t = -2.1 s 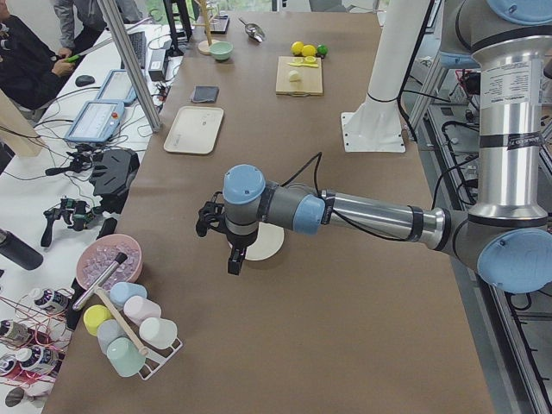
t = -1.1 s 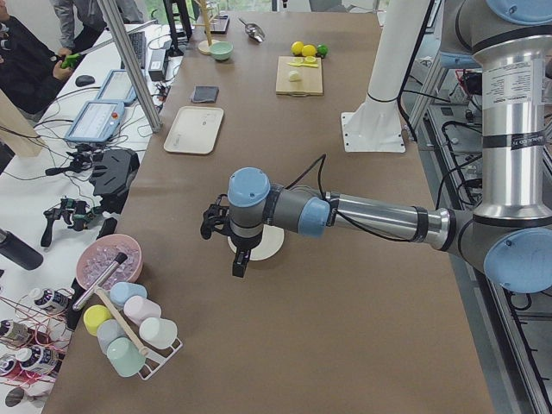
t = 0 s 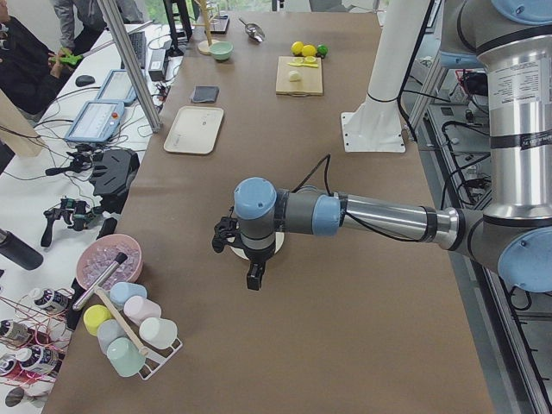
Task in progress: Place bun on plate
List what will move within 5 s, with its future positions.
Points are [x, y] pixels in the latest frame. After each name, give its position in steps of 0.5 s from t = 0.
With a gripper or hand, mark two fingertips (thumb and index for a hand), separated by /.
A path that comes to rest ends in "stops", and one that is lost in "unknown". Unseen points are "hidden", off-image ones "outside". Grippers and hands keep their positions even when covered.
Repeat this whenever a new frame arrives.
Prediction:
round cream plate: [256, 239] [256, 239] [256, 239] [256, 239] [256, 239] [256, 238] [256, 236] [256, 236] [254, 220] [252, 201] [250, 181]
hand (seated person) on the left: [57, 58]/[63, 60] [62, 59]/[69, 63] [65, 60]/[73, 66] stops
robot's left gripper: [257, 285]/[266, 256] [259, 288]/[267, 259] [259, 287]/[267, 258] [259, 287]/[267, 258] [256, 285]/[265, 256] [247, 275]/[253, 248] [240, 271]/[245, 246] [242, 266]/[247, 244] [247, 261]/[250, 246] [248, 246]/[248, 245] [248, 204]/[248, 203]
robot's right gripper: [282, 8]/[280, 0] [279, 8]/[278, 1] [280, 8]/[279, 2] [280, 9]/[279, 2] [281, 9]/[280, 2] [281, 9]/[280, 3] [282, 10]/[282, 4] [283, 12]/[282, 5] [283, 13]/[281, 7] [282, 13]/[280, 7] [277, 16]/[275, 10]

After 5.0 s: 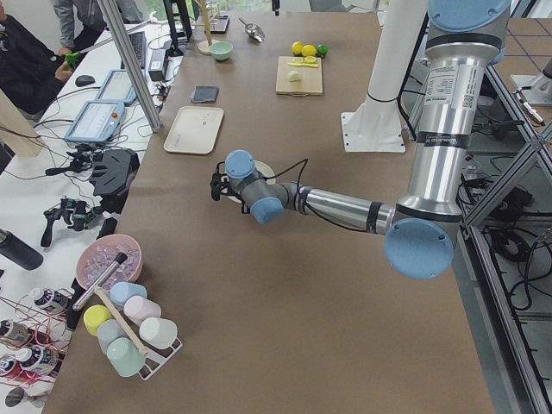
round cream plate: [250, 182] [257, 150] [264, 131] [270, 124] stops
small pale bun: [294, 76] [294, 76] [294, 76] [294, 76] [294, 76] [294, 76] [294, 76] [290, 81] [283, 89] [279, 93] hidden
robot's left gripper: [248, 205]/[248, 204] [262, 162]/[262, 162] [275, 143]/[275, 143] [276, 140]/[276, 139] [277, 140]/[277, 139] [278, 141]/[278, 140] [278, 141]/[277, 140] [277, 143]/[274, 130] [272, 152]/[270, 134] [272, 173]/[271, 153] [271, 179]/[271, 159]
robot's right gripper: [277, 16]/[275, 10] [277, 26]/[275, 21] [278, 46]/[276, 40] [288, 66]/[284, 58] [293, 75]/[289, 66] [295, 78]/[291, 70] [295, 78]/[293, 72] [294, 77]/[293, 75] [286, 83]/[286, 83] [277, 106]/[277, 104] [273, 126]/[273, 125]

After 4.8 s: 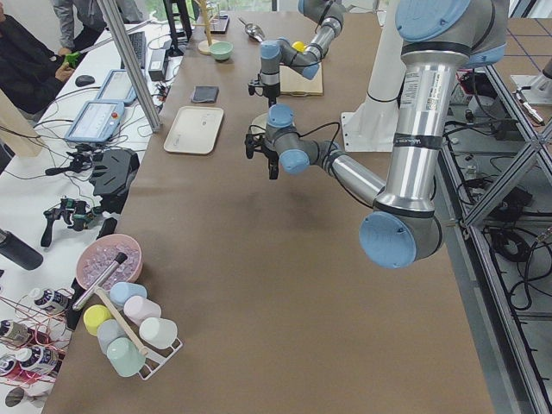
hand (seated person) on the left: [66, 60]/[73, 66] [66, 60]/[73, 66] [65, 61]/[73, 67] [64, 61]/[73, 67] [64, 61]/[72, 67] [64, 61]/[72, 67] [64, 61]/[72, 67] [62, 59]/[70, 65] [33, 35]/[36, 33] [8, 15]/[6, 5] [7, 15]/[5, 4]
robot's left gripper: [271, 178]/[271, 159] [271, 179]/[271, 159] [272, 178]/[271, 159] [262, 189]/[263, 167] [250, 236]/[256, 212] [254, 278]/[262, 251] [261, 300]/[270, 271] [267, 309]/[274, 279] stops
robot's right gripper: [273, 123]/[273, 121] [275, 130]/[275, 128] [275, 131]/[276, 122] [271, 103]/[271, 94] [269, 60]/[267, 52] [276, 27]/[272, 19] [280, 12]/[276, 5] stops

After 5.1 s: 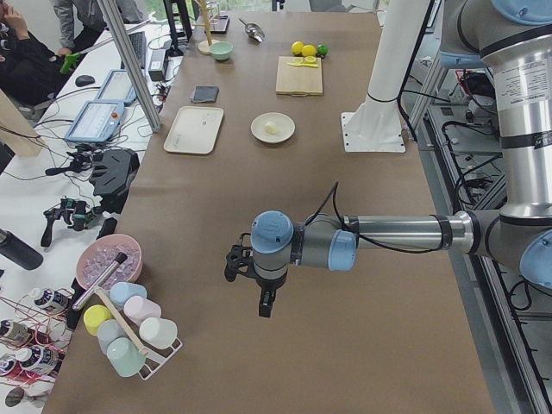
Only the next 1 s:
hand (seated person) on the left: [7, 15]/[4, 4] [30, 32]/[31, 28] [53, 49]/[57, 51]

